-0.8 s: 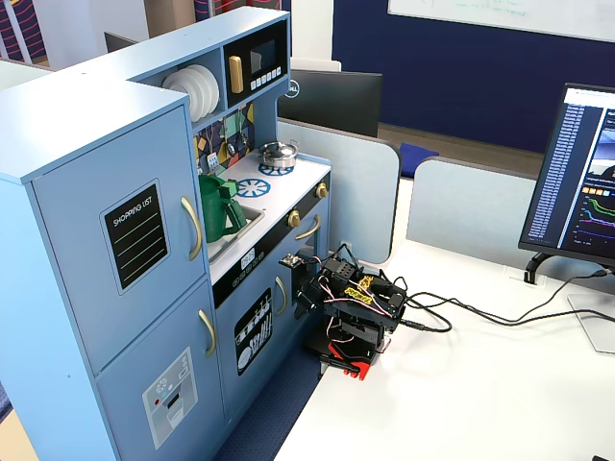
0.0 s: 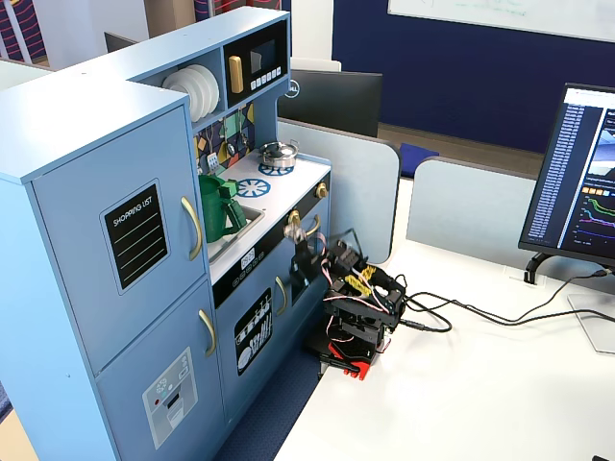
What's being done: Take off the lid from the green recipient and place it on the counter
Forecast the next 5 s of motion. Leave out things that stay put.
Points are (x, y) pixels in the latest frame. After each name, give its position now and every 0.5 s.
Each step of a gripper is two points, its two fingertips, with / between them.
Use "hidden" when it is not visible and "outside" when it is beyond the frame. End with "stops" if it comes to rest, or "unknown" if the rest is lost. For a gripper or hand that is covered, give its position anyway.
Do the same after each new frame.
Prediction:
green lid: (214, 186) (214, 186) (214, 186) (214, 186) (214, 186) (213, 183) (241, 163) (264, 164) (266, 182) (265, 191) (264, 192)
black robot gripper: (292, 300)/(293, 293) (247, 219)/(263, 205) (229, 201)/(247, 184) (217, 199)/(235, 181) (210, 198)/(226, 182) (213, 191)/(221, 186) (245, 171)/(252, 166) (268, 171)/(277, 168) (269, 187)/(278, 184) (269, 194)/(278, 192) (268, 196)/(278, 192)

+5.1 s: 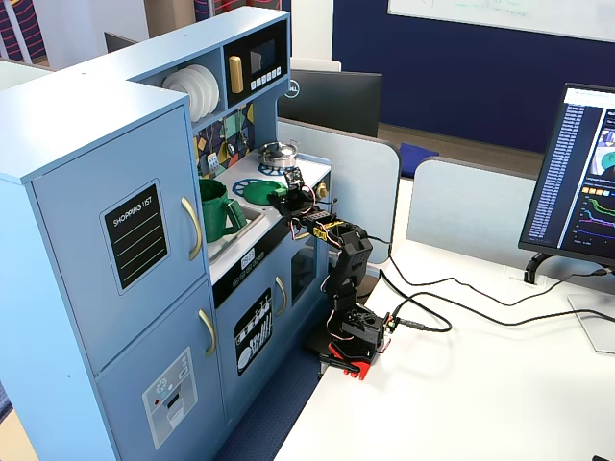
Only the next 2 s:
black robot gripper: (267, 196)/(278, 192) (262, 191)/(284, 188) (276, 240)/(295, 229) (286, 279)/(299, 269) (294, 311)/(298, 308)

